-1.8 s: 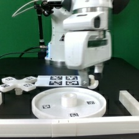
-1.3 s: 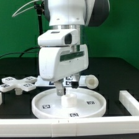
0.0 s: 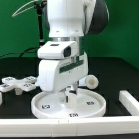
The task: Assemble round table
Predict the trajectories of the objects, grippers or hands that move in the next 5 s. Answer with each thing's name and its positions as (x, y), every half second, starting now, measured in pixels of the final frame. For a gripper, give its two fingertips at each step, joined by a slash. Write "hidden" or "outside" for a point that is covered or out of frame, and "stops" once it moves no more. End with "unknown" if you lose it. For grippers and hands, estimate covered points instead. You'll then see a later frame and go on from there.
white round tabletop: (69, 105) (73, 105) (90, 107) stops
gripper: (65, 103)/(72, 98) (72, 103)/(78, 98) (87, 105)/(92, 100) (85, 107)/(93, 99) (71, 96)/(82, 89) (73, 86)/(86, 81) (71, 85)/(89, 81) (76, 82)/(97, 81) (77, 82)/(98, 81) (86, 80)/(106, 78) (84, 78)/(104, 76)

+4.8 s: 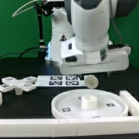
white cylindrical table leg: (91, 81) (91, 81) (91, 81) (91, 81) (92, 78) (94, 70) (94, 66) (91, 66) (88, 66) (86, 68) (86, 73)
gripper: (85, 79)/(105, 77) (82, 79)/(102, 77) (81, 84)/(100, 81) (83, 85)/(99, 83) (86, 85)/(98, 83) (89, 68)/(102, 65) (89, 69)/(102, 66) (90, 60)/(104, 57) (84, 65)/(98, 61) (76, 63)/(91, 60) (73, 62)/(88, 61)

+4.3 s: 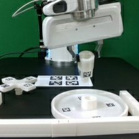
white round tabletop: (90, 107) (90, 107) (90, 107) (90, 107) (89, 107) (86, 107) (83, 107) stops
white cylindrical table leg: (86, 66) (86, 71) (86, 76) (86, 79) (90, 81) (87, 84) (84, 87) (82, 88) stops
gripper: (79, 61)/(94, 58) (70, 62)/(85, 61) (78, 66)/(93, 65) (78, 71)/(94, 69) (84, 72)/(98, 70) (81, 76)/(96, 74) (77, 75)/(92, 74) (69, 72)/(93, 70) (65, 68)/(90, 66) (66, 72)/(91, 69) (72, 75)/(96, 71)

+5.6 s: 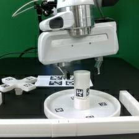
white round tabletop: (82, 107) (83, 107) (85, 107) (88, 107) (89, 107) stops
white cylindrical table leg: (82, 88) (82, 88) (84, 88) (86, 88) (88, 88) (90, 88) stops
gripper: (69, 79)/(93, 75) (74, 78)/(89, 76) (75, 77)/(91, 76) (77, 77)/(91, 76) (84, 76)/(93, 77) (88, 75)/(93, 78) (86, 74)/(98, 77) (83, 76)/(103, 76) (79, 79)/(105, 76) (78, 80)/(103, 76) (85, 81)/(105, 75)

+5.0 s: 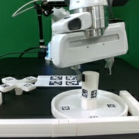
white cylindrical table leg: (90, 88) (89, 89) (89, 89) (89, 89) (89, 89) (88, 89) (87, 89) (87, 89) stops
gripper: (85, 81)/(105, 75) (86, 82)/(100, 75) (90, 83)/(92, 77) (90, 84)/(86, 79) (97, 84)/(90, 78) (95, 84)/(89, 79) (91, 83)/(87, 79) (86, 85)/(89, 80) (84, 85)/(91, 80) (80, 84)/(93, 81) (80, 84)/(96, 81)

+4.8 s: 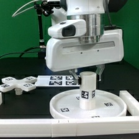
gripper: (80, 84)/(94, 81) (80, 83)/(96, 82) (82, 82)/(97, 82) (84, 82)/(96, 83) (87, 81)/(96, 84) (82, 82)/(102, 85) (80, 84)/(104, 83) (79, 86)/(104, 82) (79, 87)/(101, 81) (83, 87)/(98, 80) (88, 88)/(94, 81)

